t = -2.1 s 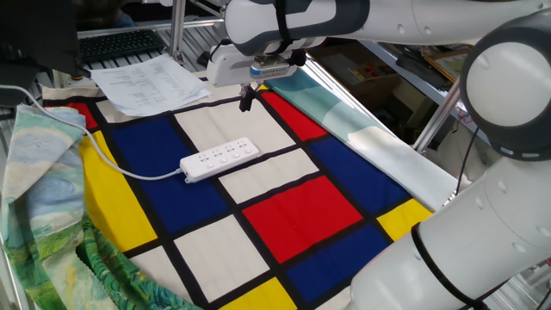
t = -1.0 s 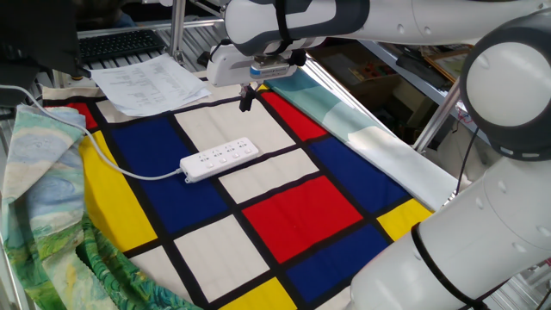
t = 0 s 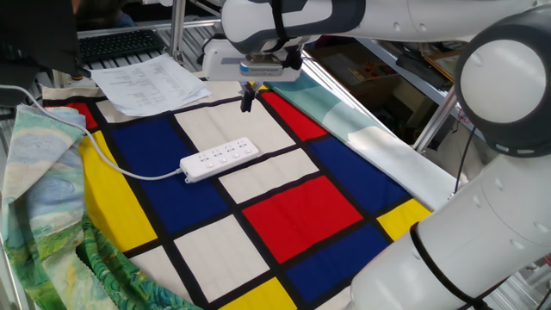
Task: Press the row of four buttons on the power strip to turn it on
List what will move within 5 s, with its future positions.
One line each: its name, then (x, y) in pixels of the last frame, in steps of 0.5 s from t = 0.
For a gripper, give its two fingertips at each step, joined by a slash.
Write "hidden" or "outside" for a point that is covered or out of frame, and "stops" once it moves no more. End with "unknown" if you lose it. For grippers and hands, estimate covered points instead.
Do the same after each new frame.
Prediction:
robot gripper: (244, 112)/(249, 112) (243, 111)/(248, 112) (242, 111)/(247, 113) (240, 111)/(245, 114) (237, 112)/(242, 115) (235, 112)/(239, 116) stops

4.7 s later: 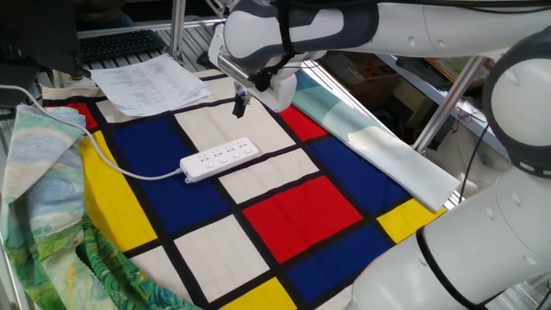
robot gripper: (234, 115)/(238, 119) (233, 115)/(237, 119) (233, 115)/(236, 119) (231, 116)/(234, 121) (228, 123)/(231, 127) (226, 131)/(230, 136) (224, 142)/(227, 146) (221, 146)/(224, 151) (216, 151)/(220, 155) (214, 152)/(220, 159) (212, 153)/(221, 163)

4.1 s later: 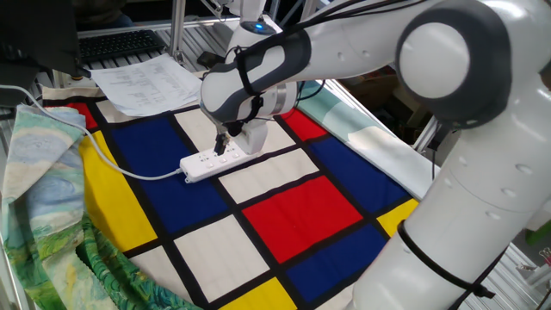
robot gripper: (215, 152)/(219, 156) (213, 152)/(220, 160) (212, 153)/(221, 164) (210, 154)/(222, 168) (208, 155)/(223, 172) (206, 155)/(225, 176) (205, 156)/(226, 179) (205, 156)/(227, 181) (208, 161)/(230, 186) stops

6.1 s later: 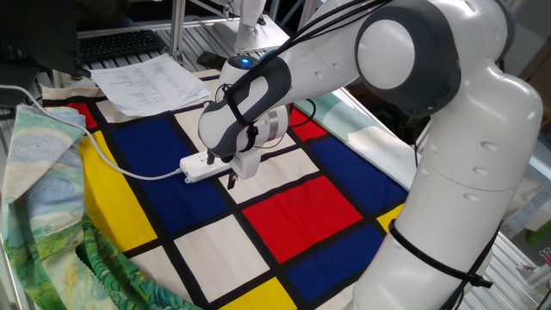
robot gripper: (209, 164)/(229, 189) (209, 164)/(229, 189) (209, 164)/(229, 189) (209, 164)/(229, 189) (209, 164)/(229, 189) (209, 164)/(233, 187) (206, 164)/(234, 184) (202, 164)/(236, 181) stops

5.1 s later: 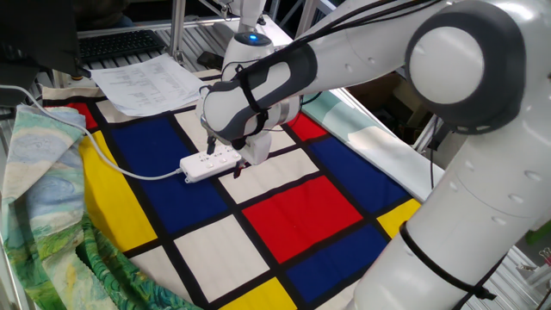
robot gripper: (209, 155)/(235, 178) (207, 159)/(230, 183) (207, 160)/(230, 184) (208, 161)/(230, 185) stops

